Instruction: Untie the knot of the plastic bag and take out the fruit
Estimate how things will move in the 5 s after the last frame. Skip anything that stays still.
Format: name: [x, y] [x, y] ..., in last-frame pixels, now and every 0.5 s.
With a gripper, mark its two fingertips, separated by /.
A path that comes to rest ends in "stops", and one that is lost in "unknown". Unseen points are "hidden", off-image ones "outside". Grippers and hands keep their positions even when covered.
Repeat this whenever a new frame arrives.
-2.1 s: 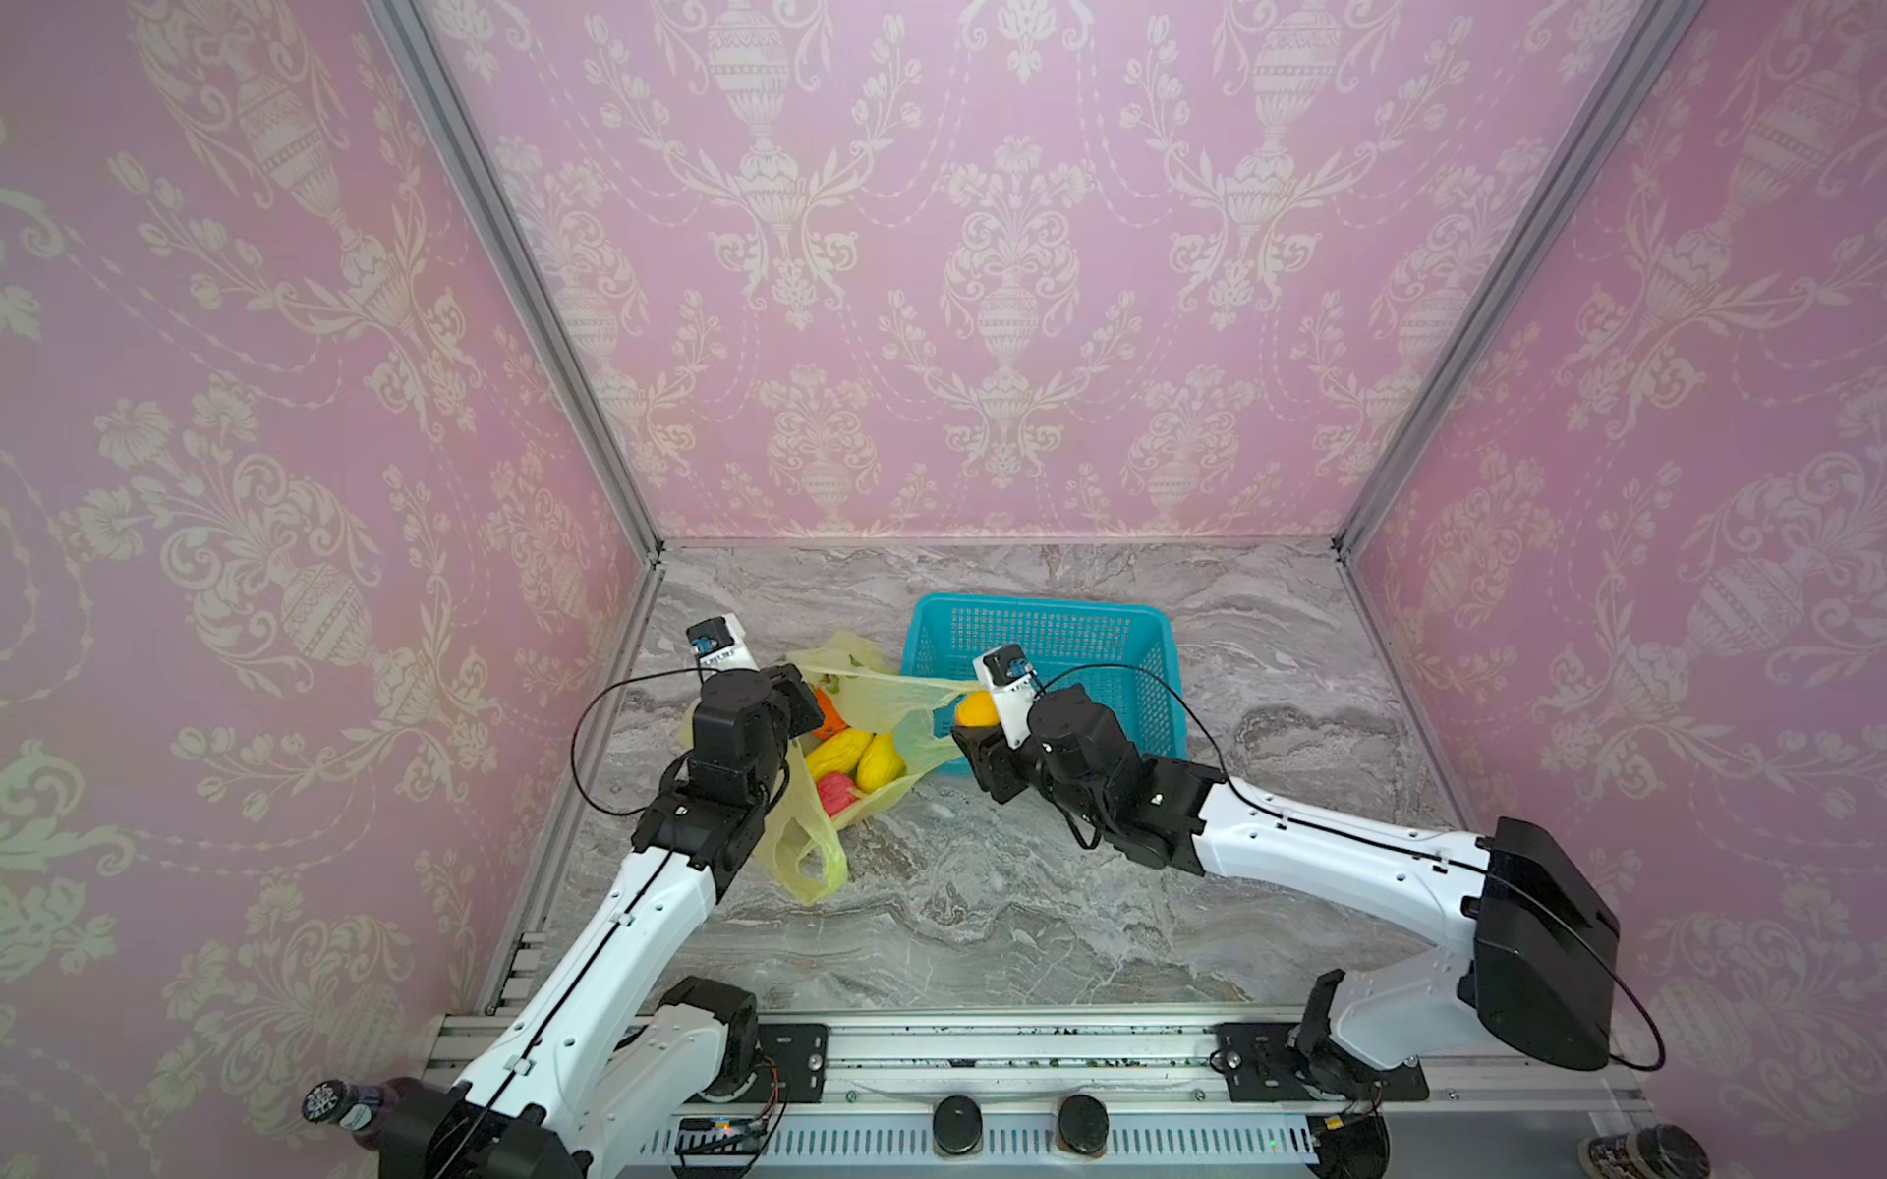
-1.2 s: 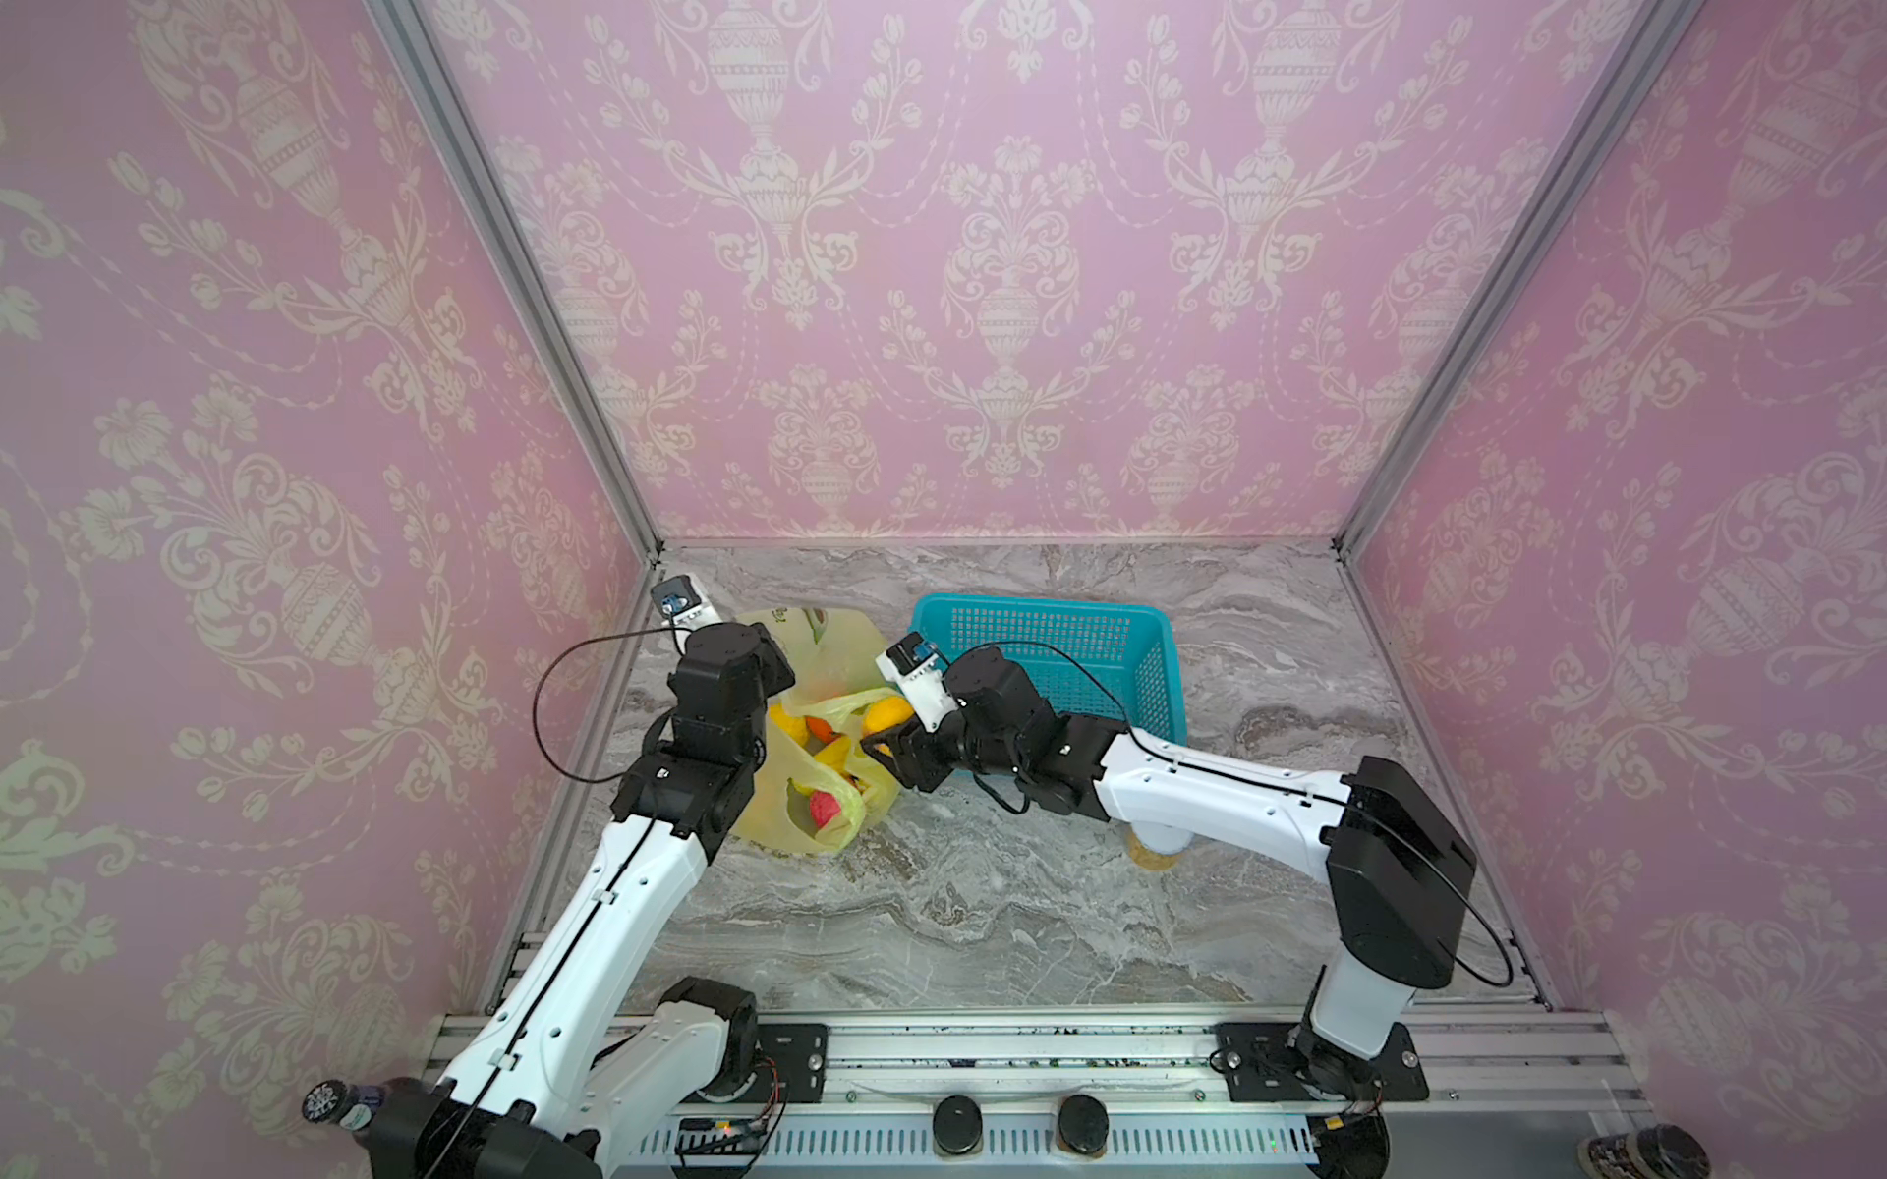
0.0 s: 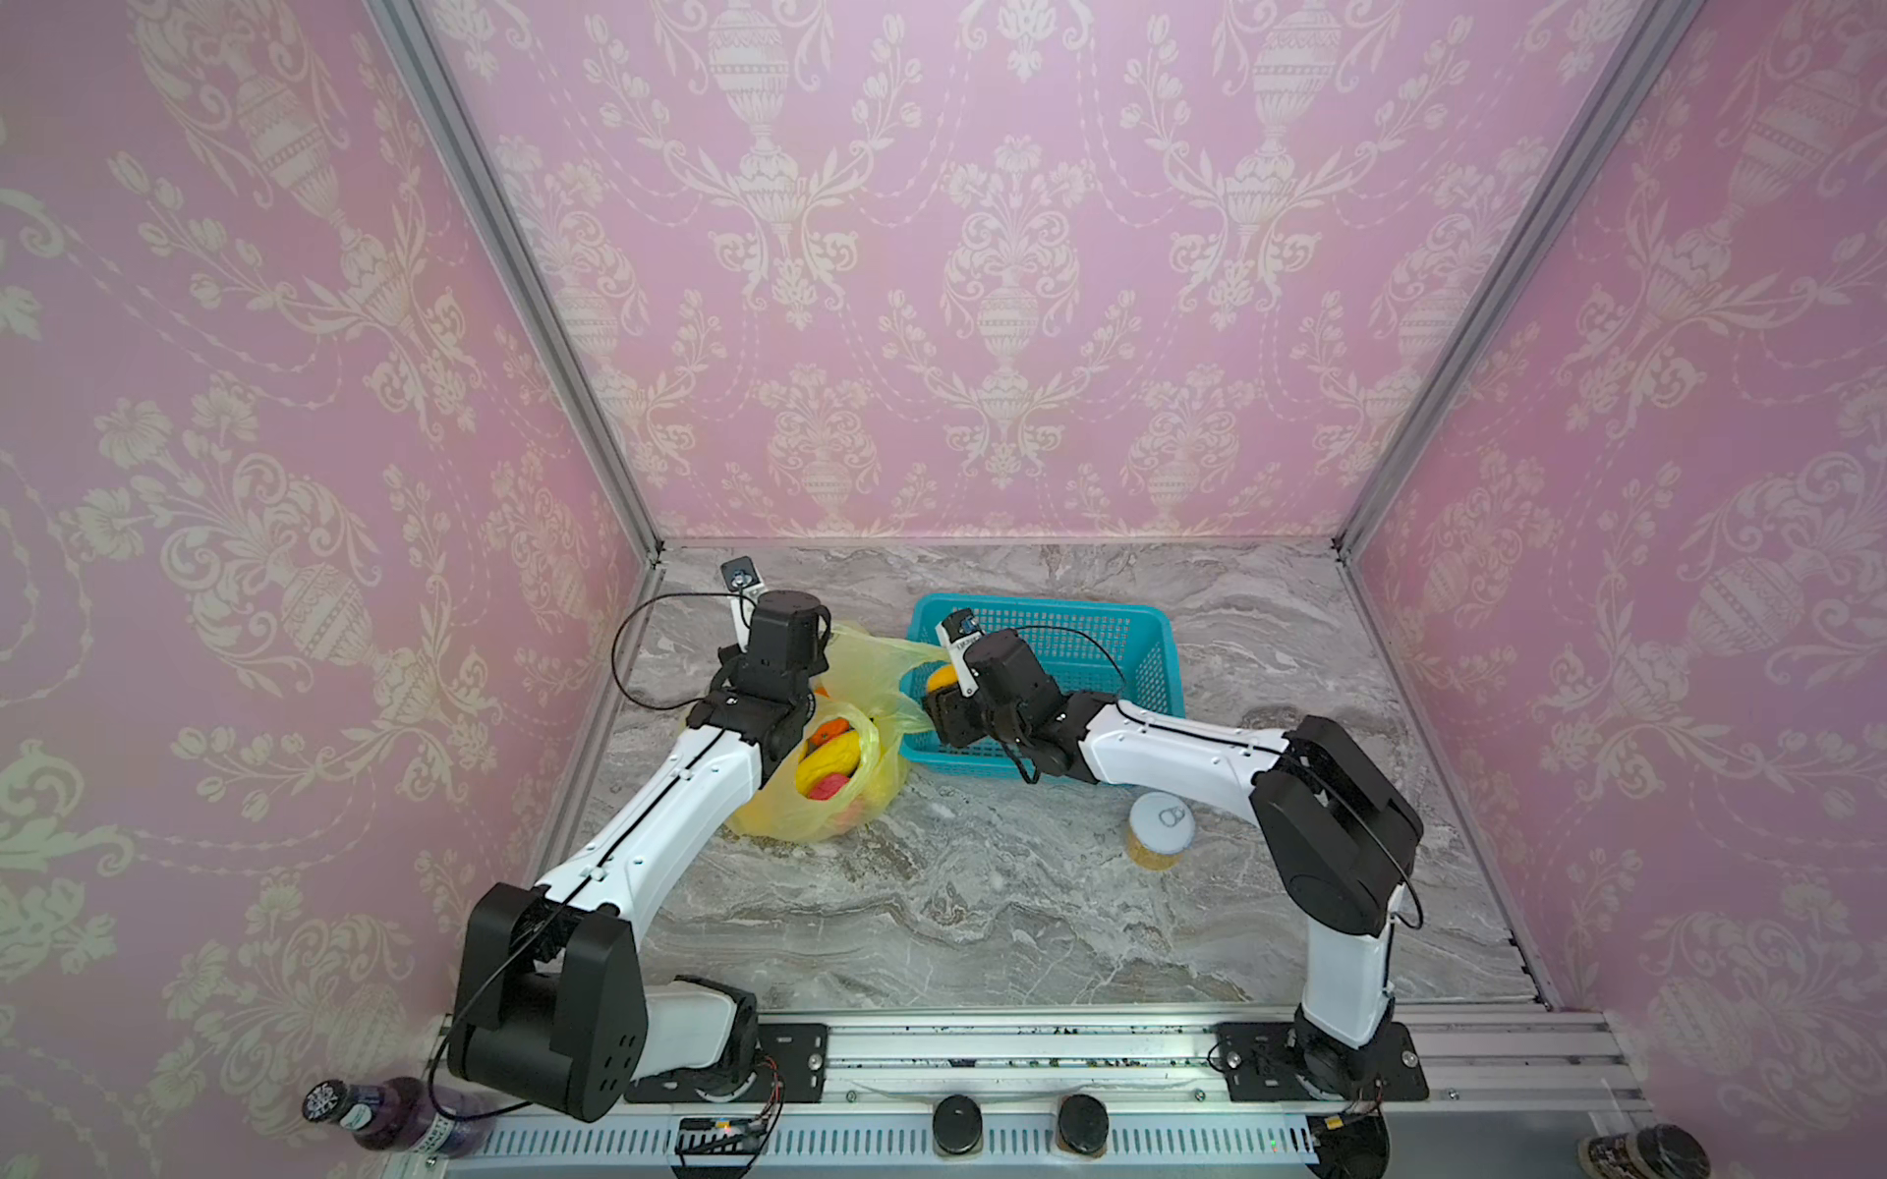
yellow plastic bag: [829, 737] [829, 737] [825, 734] [814, 689] [824, 680] [834, 695] stops
orange-yellow peach: [947, 684] hidden hidden [1017, 740] [1014, 740] hidden hidden [1020, 740] stops
red apple: [829, 784] [829, 784] hidden hidden [849, 749] [846, 751] [835, 760] [834, 747] [834, 746] hidden hidden
long yellow fruit: [829, 758] [829, 758] [835, 756] [847, 707] [842, 691] [832, 702] stops
orange fruit: [831, 734] [829, 736] [830, 732] [828, 696] [824, 671] stops
robot's left gripper: [766, 628]/[768, 627] [767, 624]/[768, 623] [757, 619]/[759, 618] [724, 526]/[726, 525] [753, 627]/[756, 627] [770, 654]/[772, 654] [758, 657]/[760, 656] stops
robot's right gripper: [924, 701]/[962, 684] [922, 702]/[981, 677] [932, 698]/[988, 670] [896, 637]/[898, 636] [915, 638]/[917, 637] [926, 704]/[954, 684] [847, 714]/[870, 697] [860, 784]/[886, 760] [834, 771]/[866, 743] [811, 783]/[855, 744] [822, 784]/[861, 753]

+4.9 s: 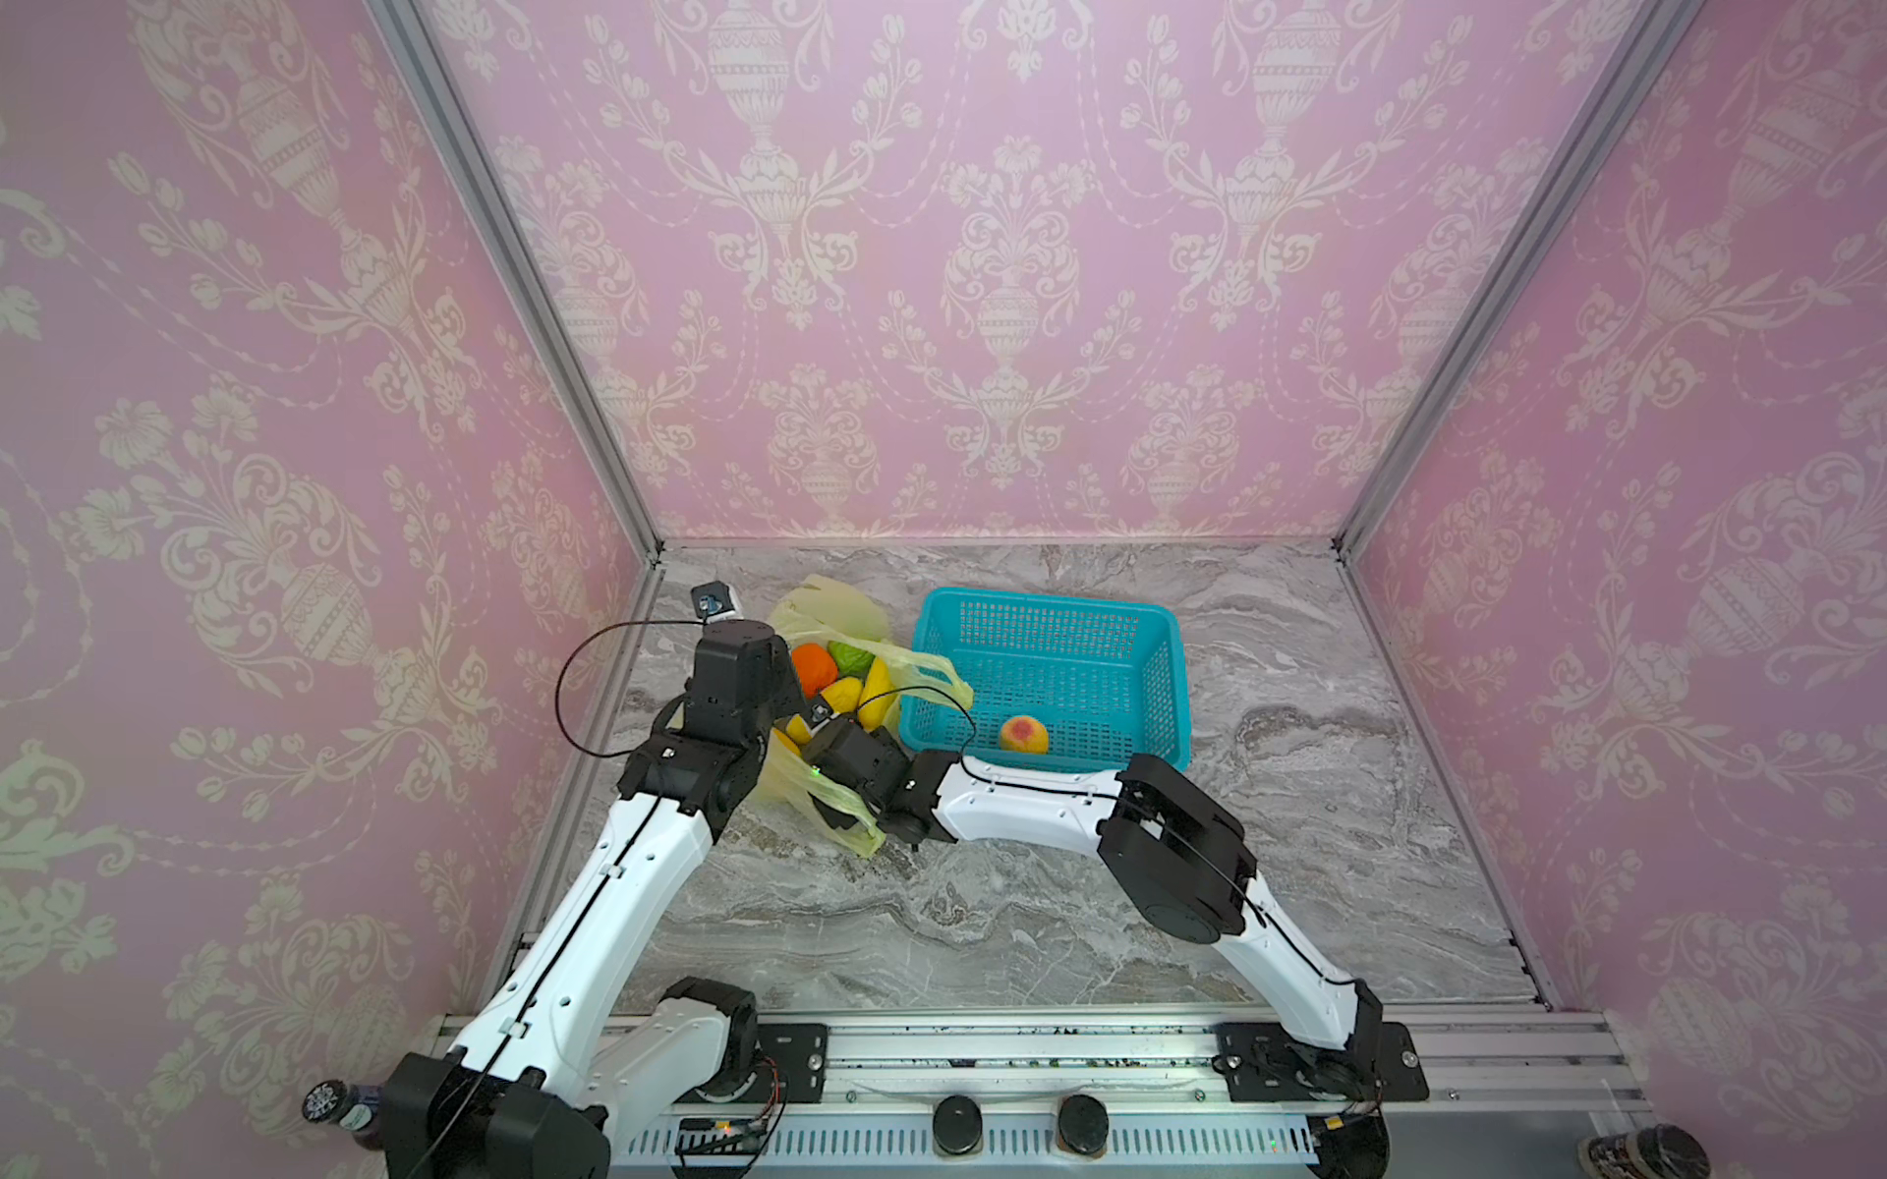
robot's right gripper: [819, 783]/[862, 747] [843, 794]/[866, 776] [854, 765]/[872, 752] [880, 766]/[896, 754] [807, 765]/[855, 730] [813, 784]/[866, 746] [843, 777]/[868, 758] [823, 751]/[865, 724] [795, 778]/[847, 744] [825, 770]/[851, 753] [812, 749]/[839, 732]

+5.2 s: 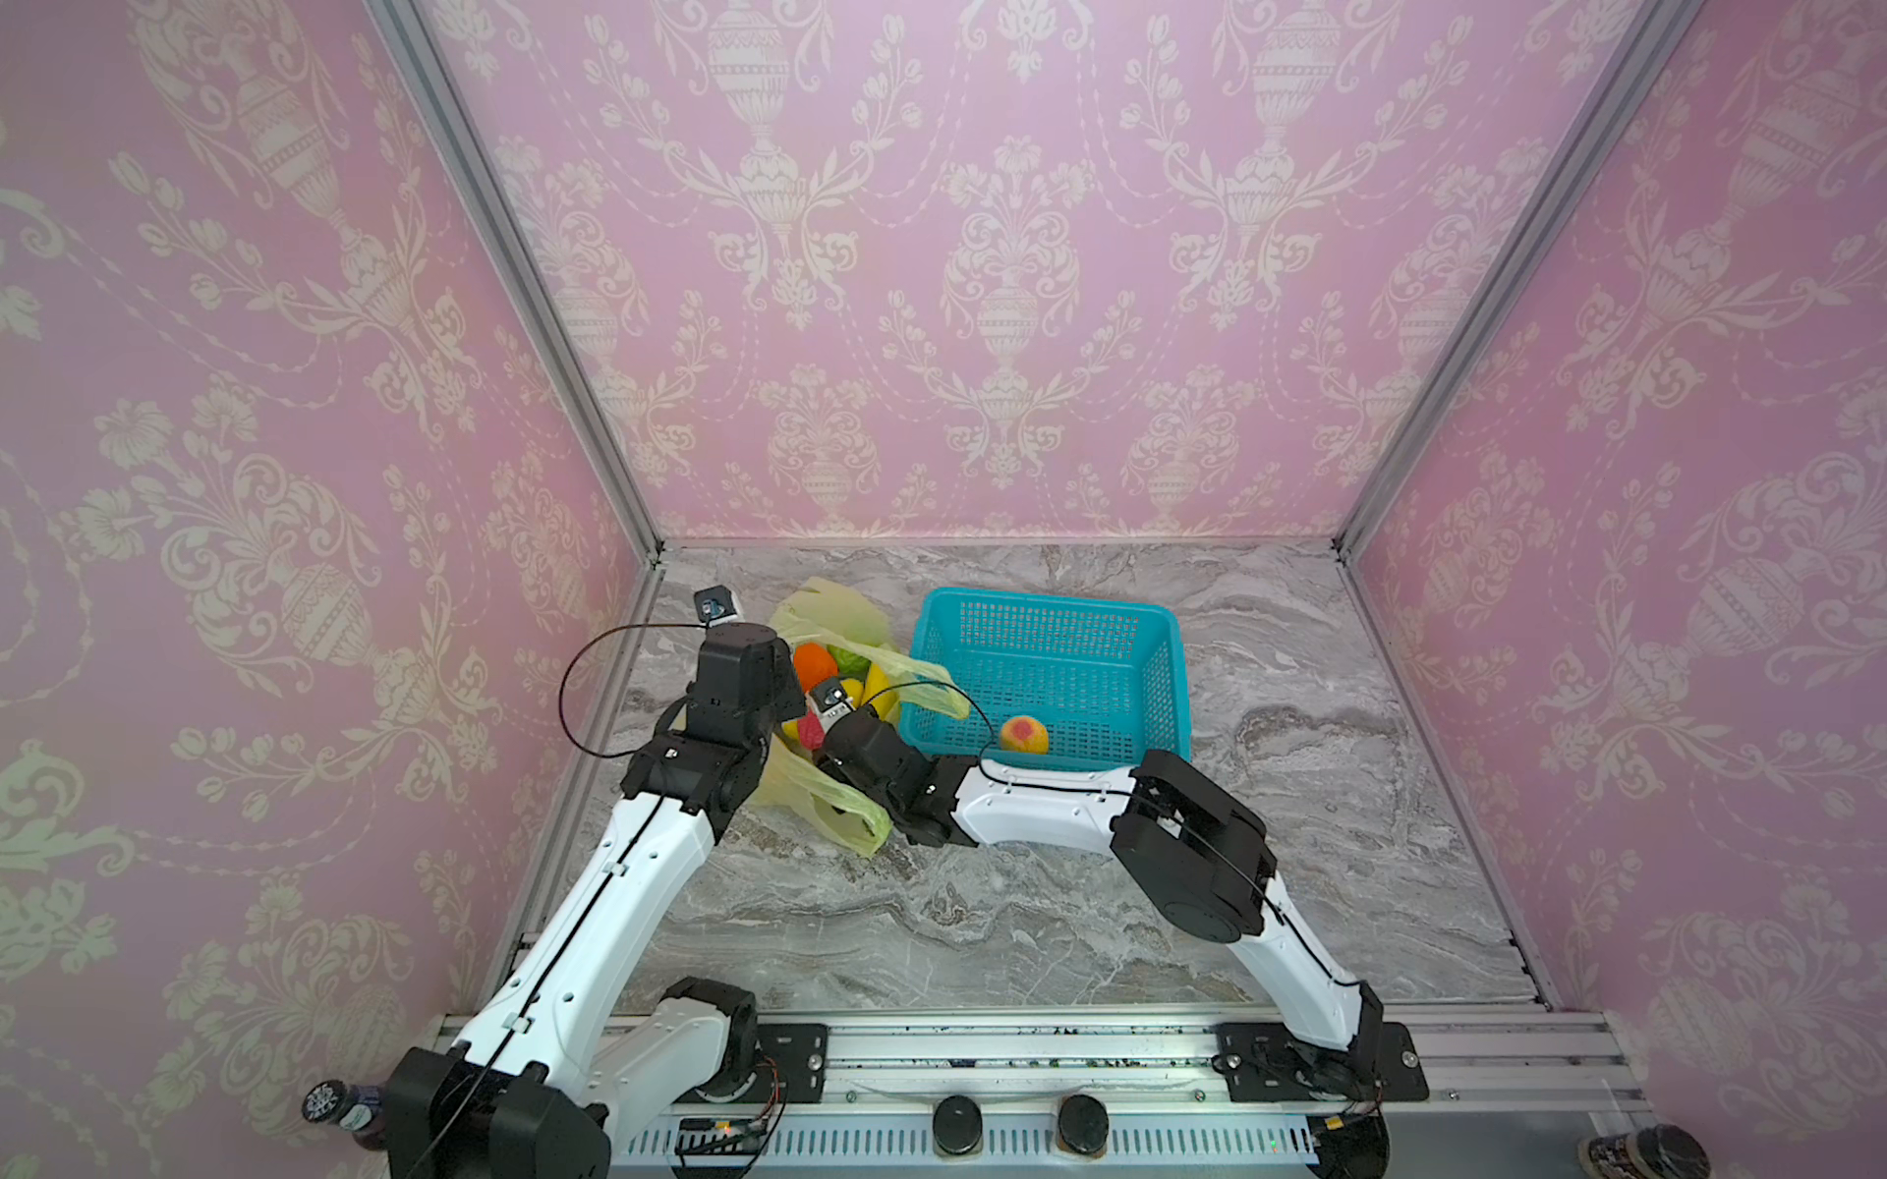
red apple: [817, 731] [908, 749] [1061, 696] [1067, 702] [1076, 729] [1113, 741] [1117, 743] [1117, 740] [1132, 740] stops
teal plastic basket: [1047, 681] [1047, 681] [1047, 681] [1047, 681] [1050, 690] [1050, 690] [1050, 690] [1053, 690] [1079, 690] [1079, 690] [1094, 699]
robot's right gripper: [816, 752]/[842, 735] [905, 772]/[934, 750] [1048, 721]/[1080, 711] [1058, 727]/[1088, 721] [1047, 736]/[1105, 722] [963, 770]/[991, 750] [836, 755]/[850, 746] [808, 721]/[842, 705] [865, 731]/[909, 712] [861, 713]/[895, 702] [869, 752]/[891, 740]

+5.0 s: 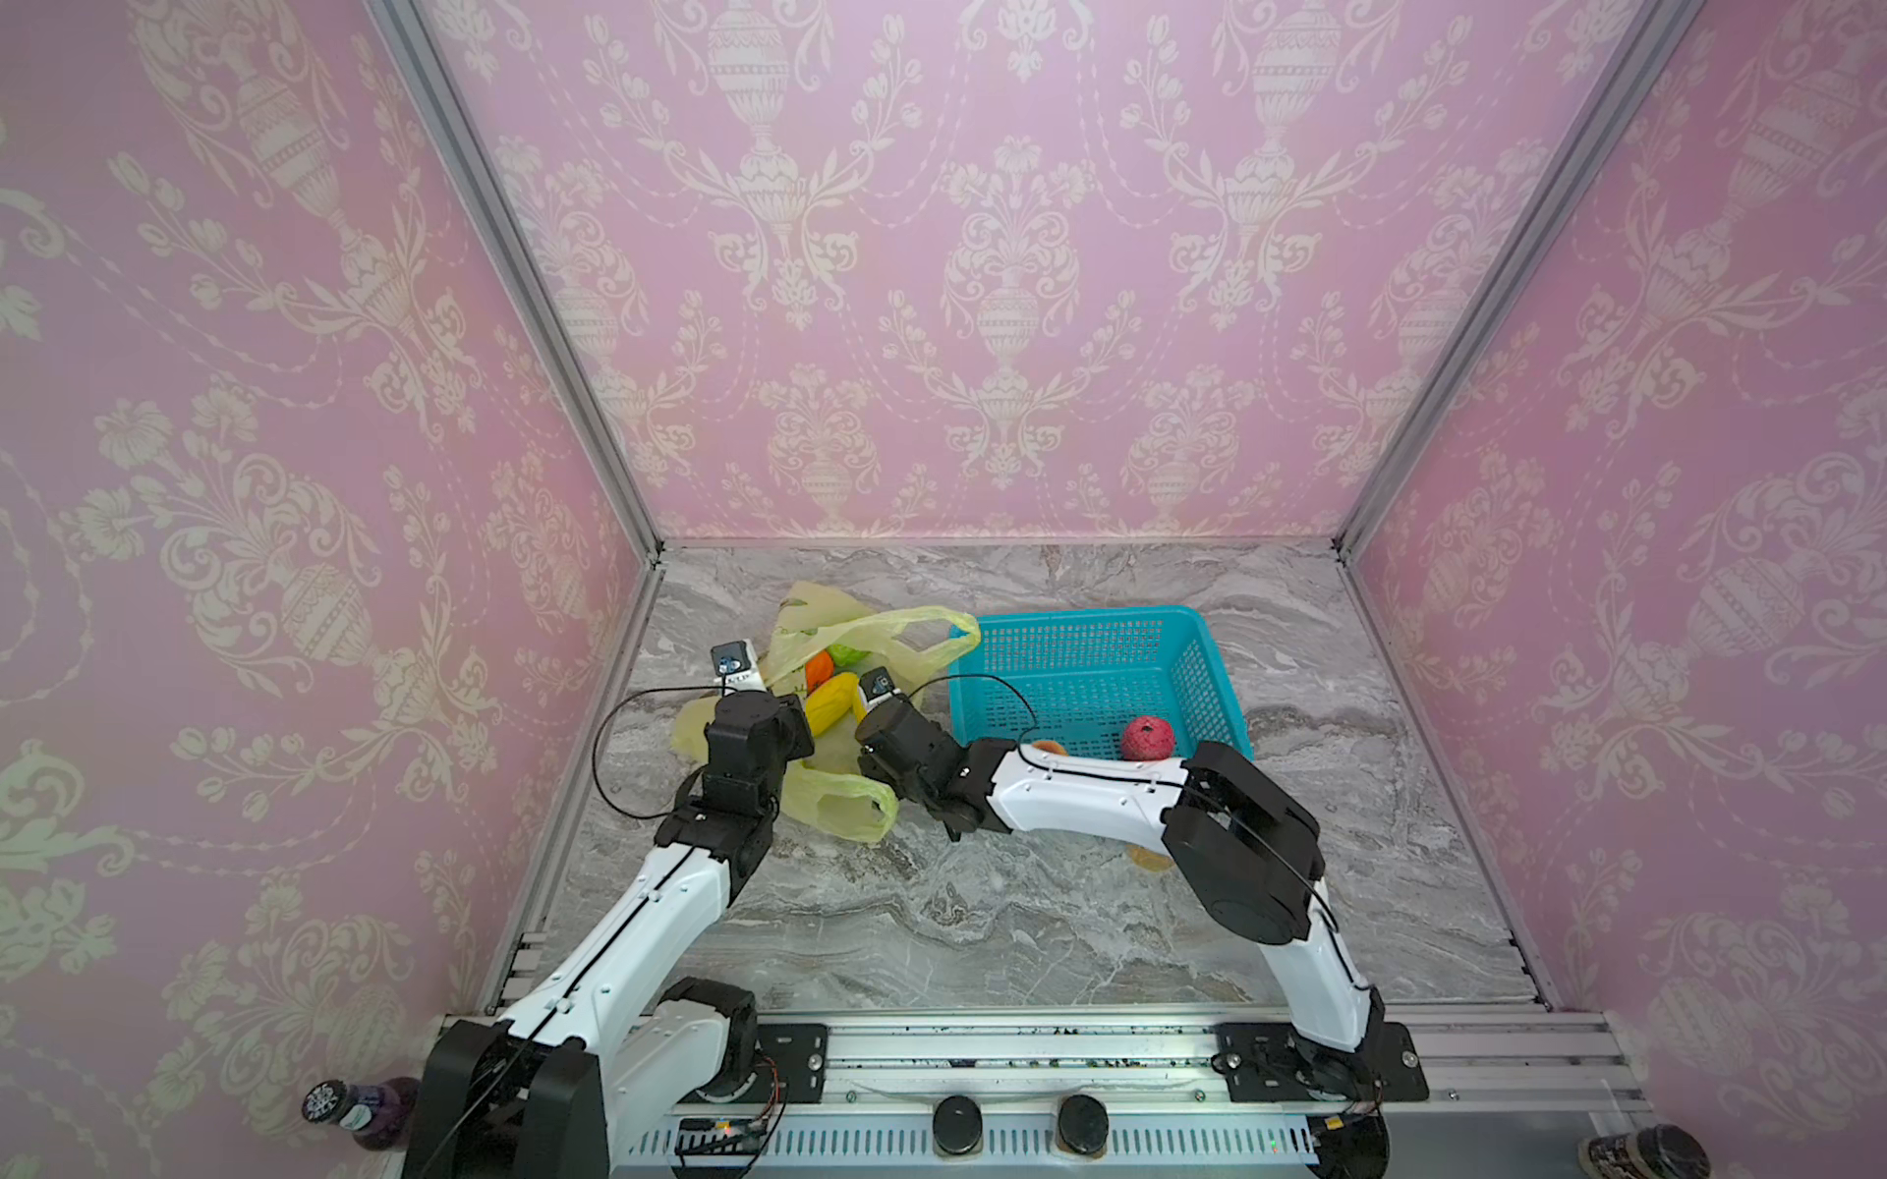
robot's right gripper: [869, 752]/[891, 740] [892, 781]/[912, 766] [1044, 716]/[1066, 708] [1062, 729]/[1082, 725] [1045, 742]/[1069, 737] [1036, 739]/[1082, 730] [963, 764]/[994, 743] [830, 735]/[859, 715] [813, 752]/[838, 731] [793, 791]/[828, 758] [775, 803]/[813, 768]

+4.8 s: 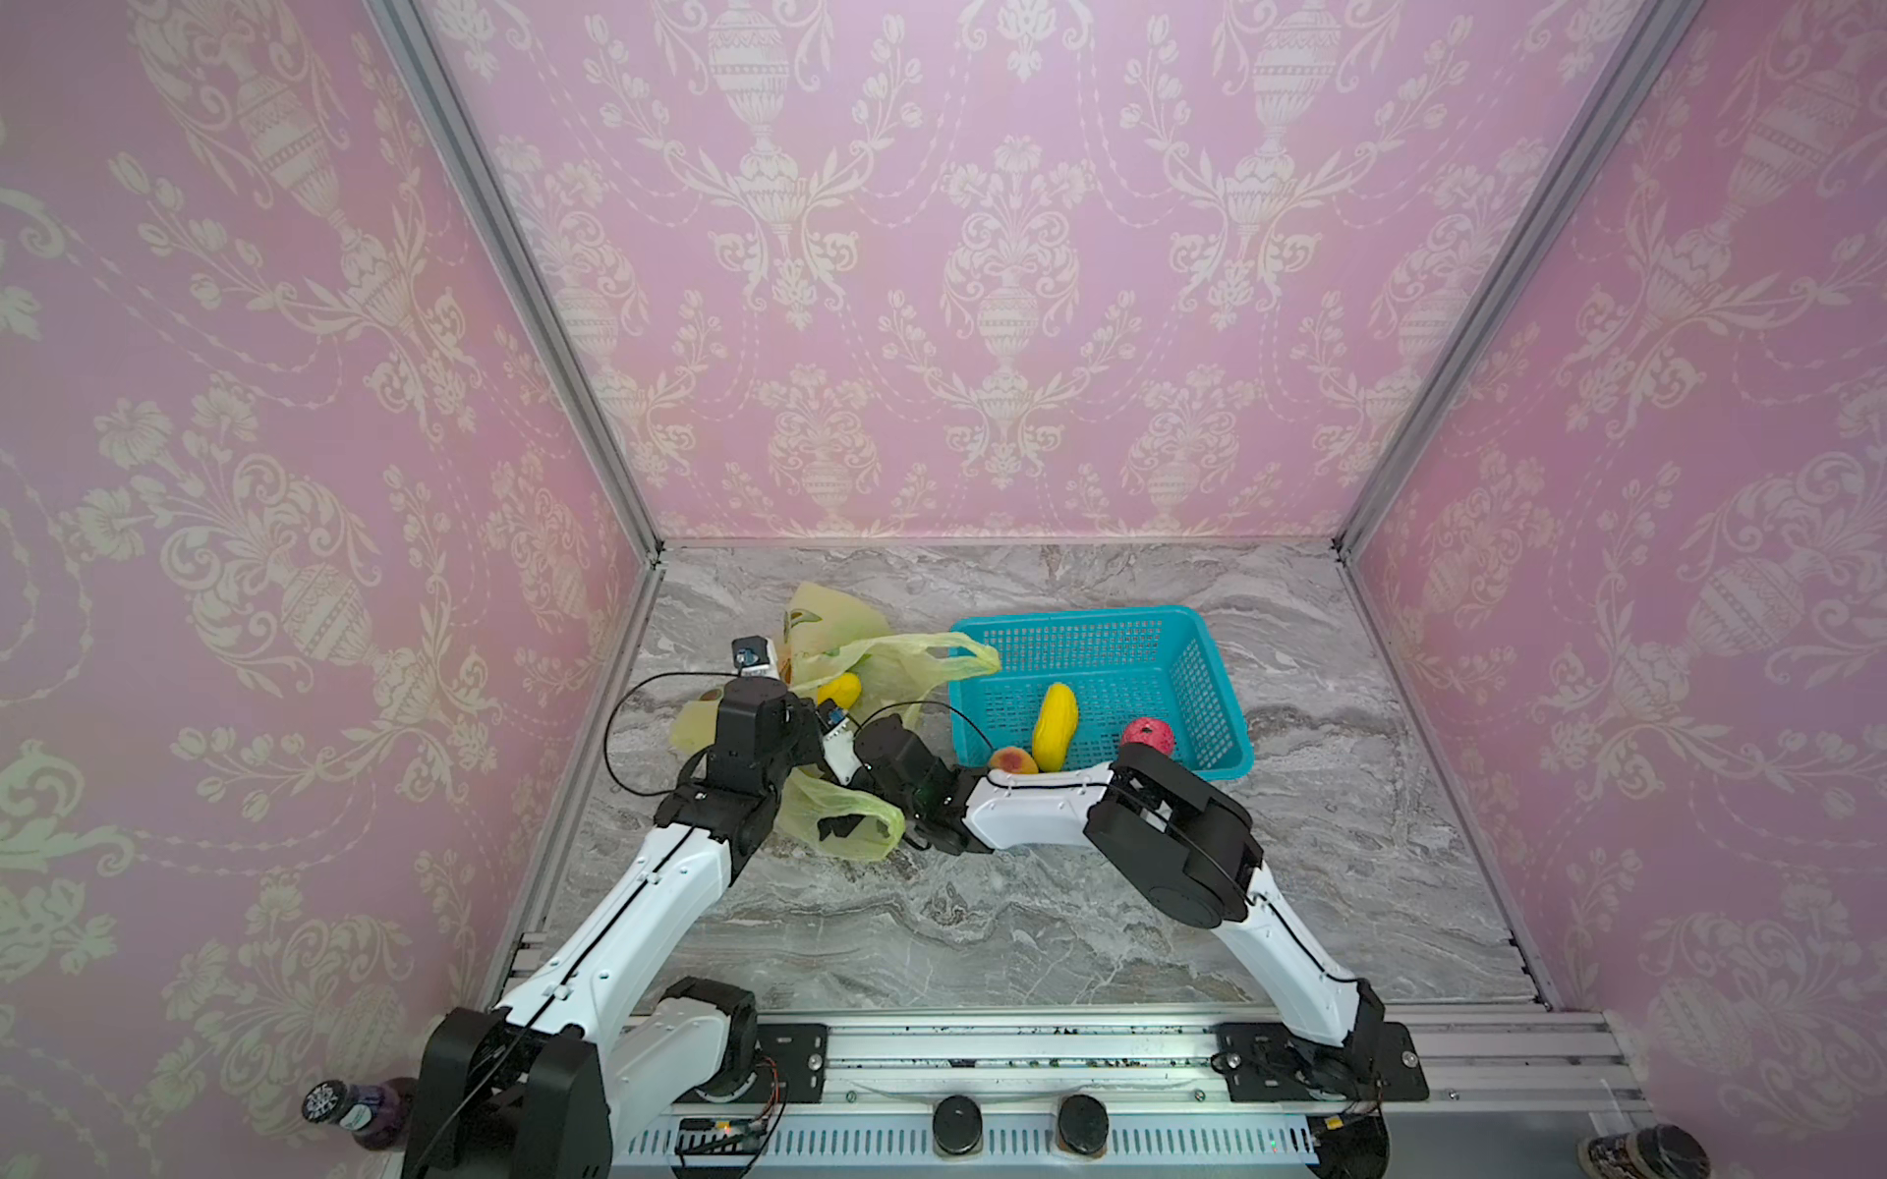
yellow plastic bag: [826, 719] [826, 722] [823, 722] [823, 720] [823, 721] [831, 723] [843, 725] [855, 725] [864, 722] [857, 717] [851, 712]
tapered yellow mango: [1056, 725] [1056, 725] [1056, 725] [1059, 723] [1061, 722] [1061, 721] [1061, 719] [1070, 719] [1079, 719] [1087, 724] [1094, 728]
teal plastic basket: [1097, 699] [1097, 699] [1097, 699] [1099, 697] [1100, 696] [1101, 694] [1103, 693] [1112, 693] [1121, 696] [1129, 699] [1135, 702]
robot's left gripper: [789, 704]/[791, 704] [785, 694]/[786, 694] [774, 696]/[776, 696] [753, 702]/[755, 702] [765, 702]/[767, 701] [821, 692]/[823, 692] [872, 694]/[873, 695] [896, 702]/[898, 702] [905, 705]/[906, 705] [878, 693]/[880, 693] [850, 697]/[852, 697]
robot's right gripper: [779, 800]/[815, 766] [762, 802]/[807, 763] [765, 802]/[800, 773] [815, 775]/[831, 764] [795, 732]/[841, 708] [796, 712]/[848, 699] [810, 707]/[864, 698] [804, 701]/[852, 695] [832, 692]/[856, 691] stops

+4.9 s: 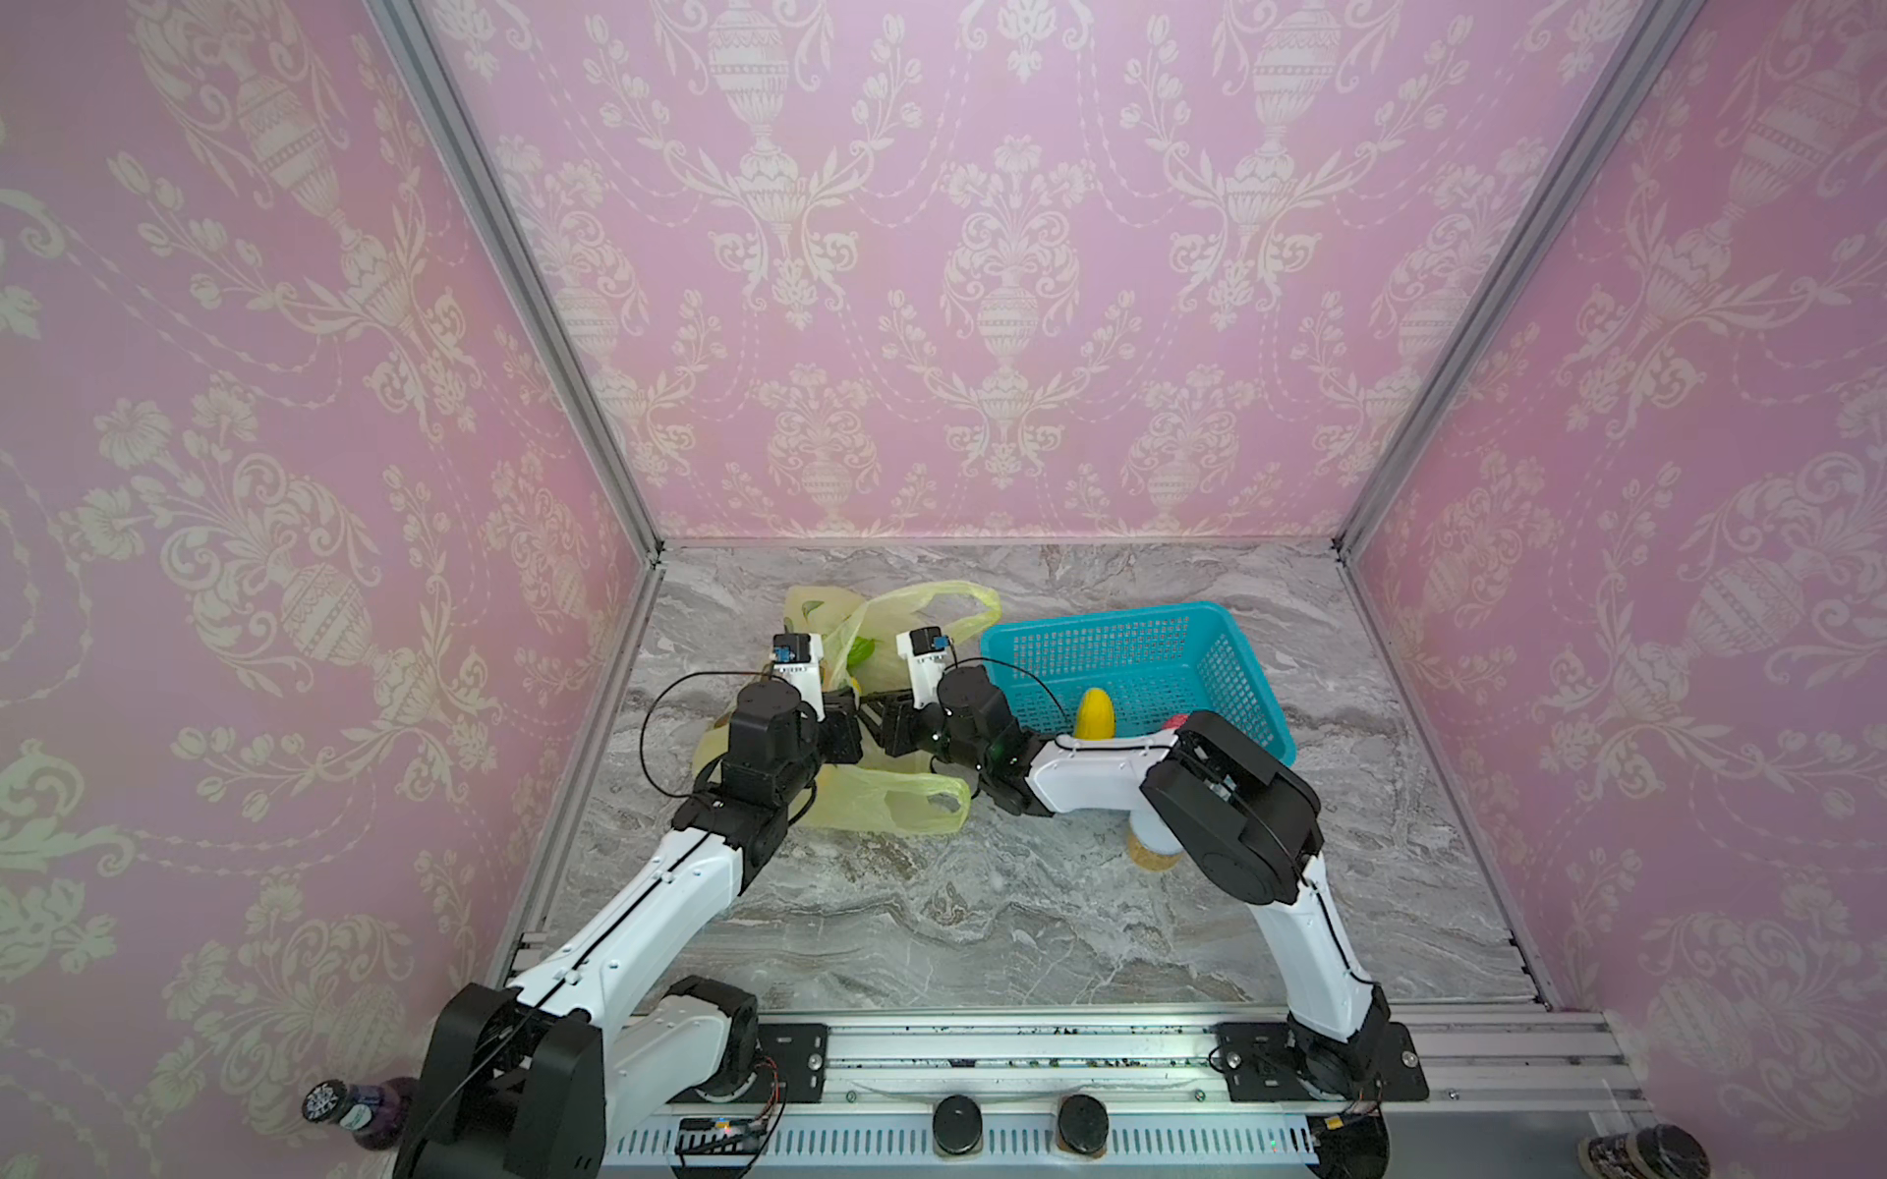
long yellow fruit: hidden hidden hidden hidden [849, 722] [844, 735] [840, 743] hidden hidden [870, 745] [902, 760]
robot's left gripper: [850, 693]/[852, 693] [839, 696]/[840, 696] [861, 701]/[862, 701] [856, 729]/[858, 729] [846, 740]/[847, 740] [841, 742]/[842, 741] [789, 764]/[791, 764] [798, 742]/[800, 742] [810, 744]/[812, 743] [833, 711]/[835, 711] [833, 752]/[835, 752]
robot's right gripper: [852, 701]/[866, 698] [823, 696]/[868, 695] [798, 721]/[847, 717] [840, 760]/[863, 756] [862, 777]/[873, 774] [888, 772]/[894, 770] [817, 752]/[861, 741] [796, 735]/[856, 727] [831, 733]/[856, 730] [857, 758]/[876, 750] [897, 794]/[912, 783]

